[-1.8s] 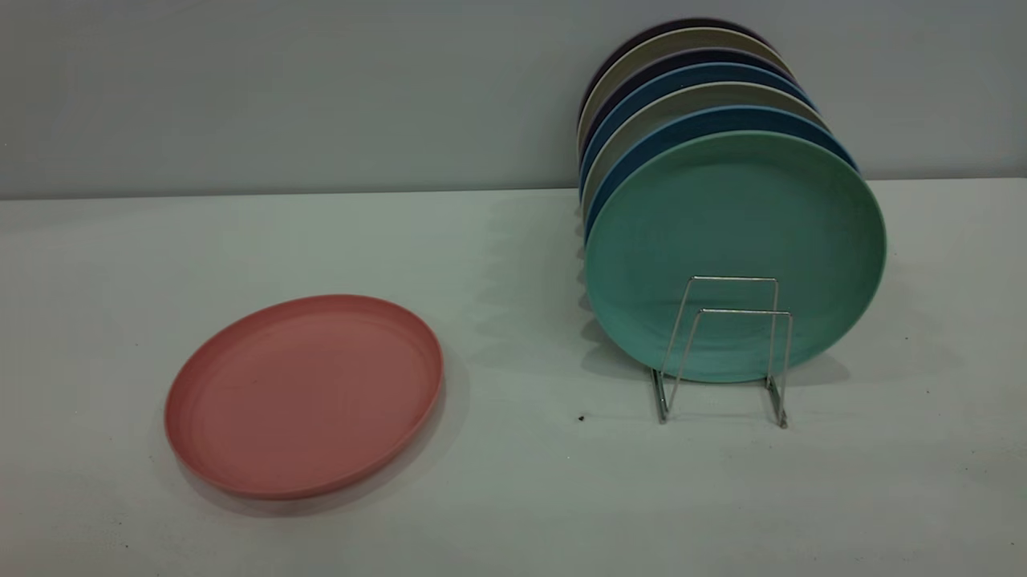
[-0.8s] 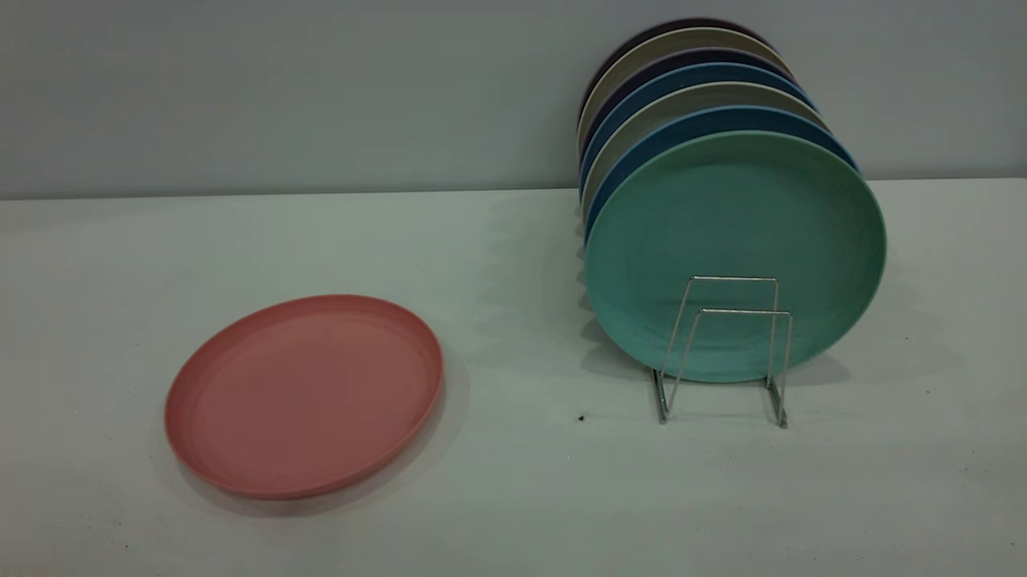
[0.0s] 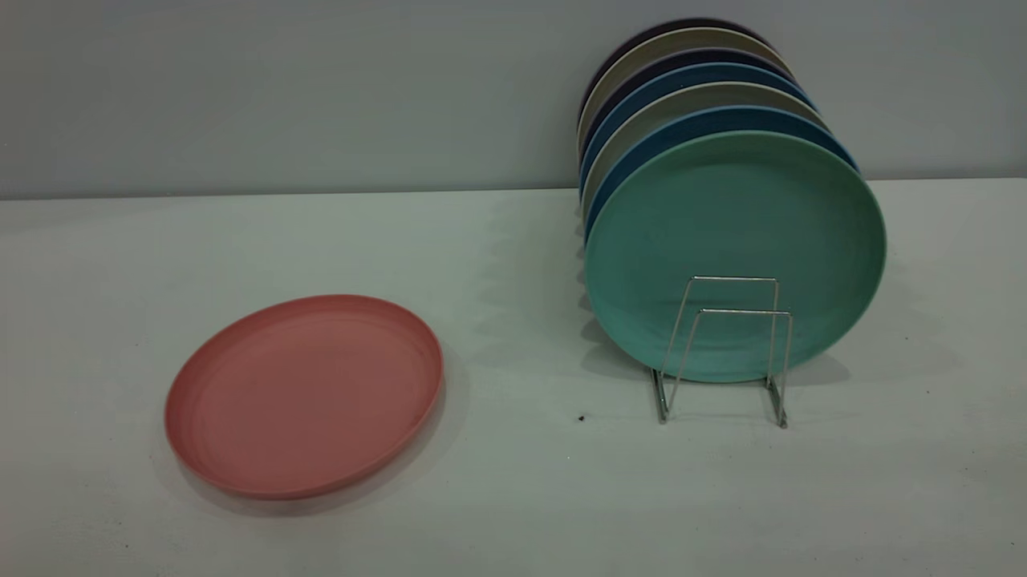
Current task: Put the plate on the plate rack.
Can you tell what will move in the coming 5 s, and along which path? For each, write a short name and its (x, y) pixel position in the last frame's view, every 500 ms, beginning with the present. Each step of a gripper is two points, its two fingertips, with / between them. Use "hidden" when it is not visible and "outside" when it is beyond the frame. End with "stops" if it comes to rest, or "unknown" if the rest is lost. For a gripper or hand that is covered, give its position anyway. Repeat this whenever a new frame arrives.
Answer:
robot's left gripper: outside outside outside outside outside (30, 37)/(61, 19) (19, 143)/(41, 119) (58, 298)/(81, 277) (95, 369)/(126, 348) (125, 395)/(165, 377) (135, 417)/(174, 396)

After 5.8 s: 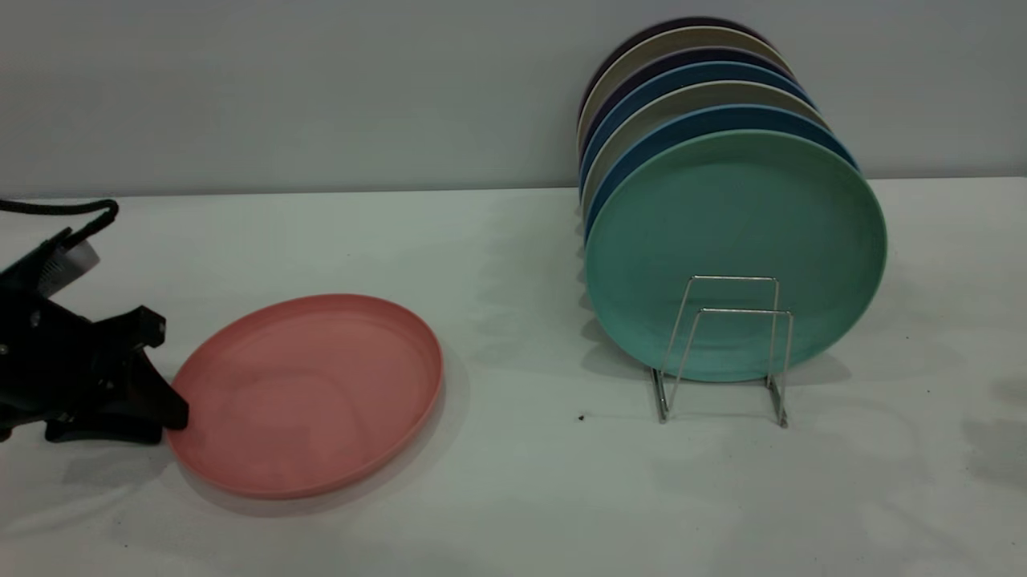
pink plate: (305, 396) (306, 393) (312, 365) (365, 312) (443, 284) (493, 270) (541, 262) (578, 269) (594, 271) (643, 286) (642, 290)
robot's left gripper: (157, 423)/(180, 410) (168, 415)/(179, 409) (186, 394)/(188, 393) (211, 316)/(212, 315) (316, 260)/(318, 259) (377, 252)/(379, 251) (391, 244)/(393, 243) (423, 249)/(425, 248) (435, 251)/(437, 250) (476, 255)/(477, 254) (471, 256)/(474, 255)
robot's right gripper: outside outside outside outside (935, 158)/(952, 176) (820, 200)/(843, 216) (739, 231)/(778, 253) (728, 239)/(764, 260) (730, 231)/(751, 243) (709, 261)/(729, 274) (709, 278)/(719, 283)

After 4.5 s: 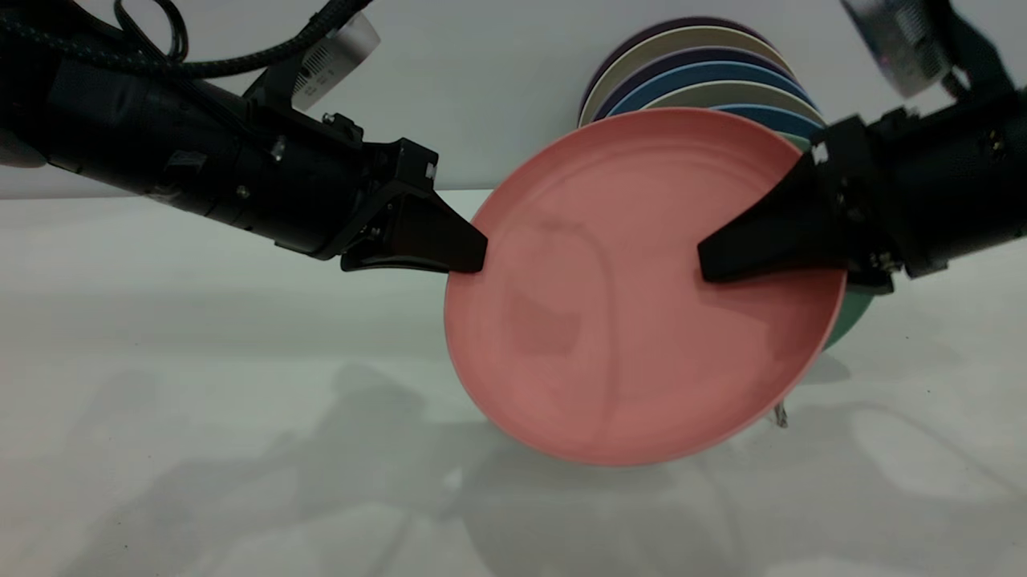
pink plate: (645, 287) (642, 290) (646, 297) (745, 256) (827, 224) (850, 185) (820, 144) (806, 158) (779, 178) (749, 227) (739, 238)
robot's left gripper: (475, 255)/(477, 255) (471, 256)/(474, 255) (456, 261)/(498, 247) (436, 188)/(483, 171) (422, 167)/(470, 152) stops
robot's right gripper: (709, 264)/(727, 276) (709, 278)/(719, 283) (708, 284)/(718, 288) (808, 235)/(818, 236) (872, 177)/(882, 168) (895, 111)/(902, 94) (844, 77)/(848, 58) (826, 81)/(827, 62) (798, 104)/(798, 86) (758, 163)/(757, 146) (745, 176)/(742, 156)

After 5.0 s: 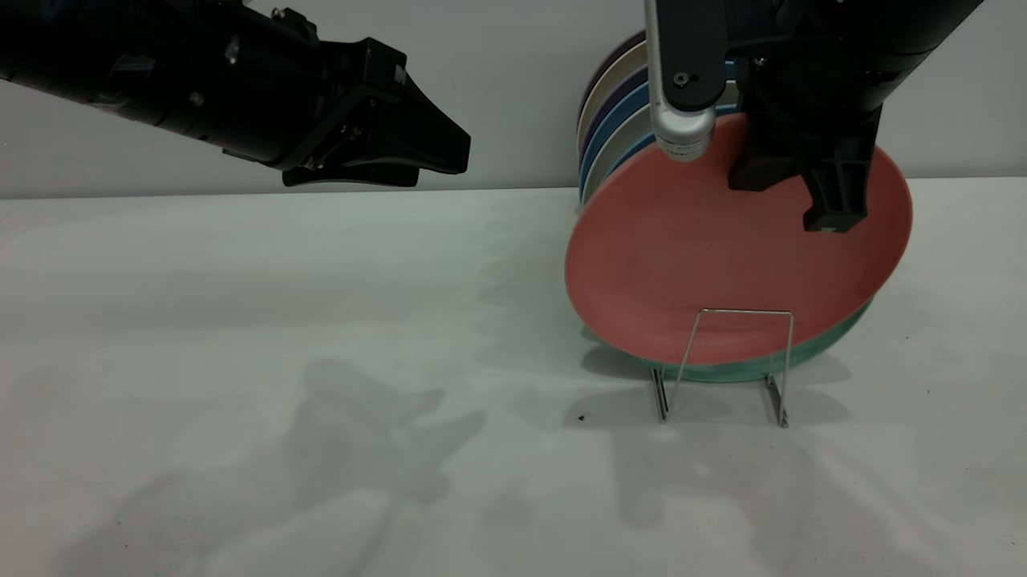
pink plate: (738, 239) (746, 288) stops
robot's left gripper: (419, 166)/(466, 152) (419, 166)/(466, 152) (419, 165)/(466, 151) outside outside outside outside outside outside outside outside
robot's right gripper: (745, 176)/(742, 156) (747, 186)/(744, 158) (776, 146)/(769, 93) outside outside outside outside outside outside outside outside

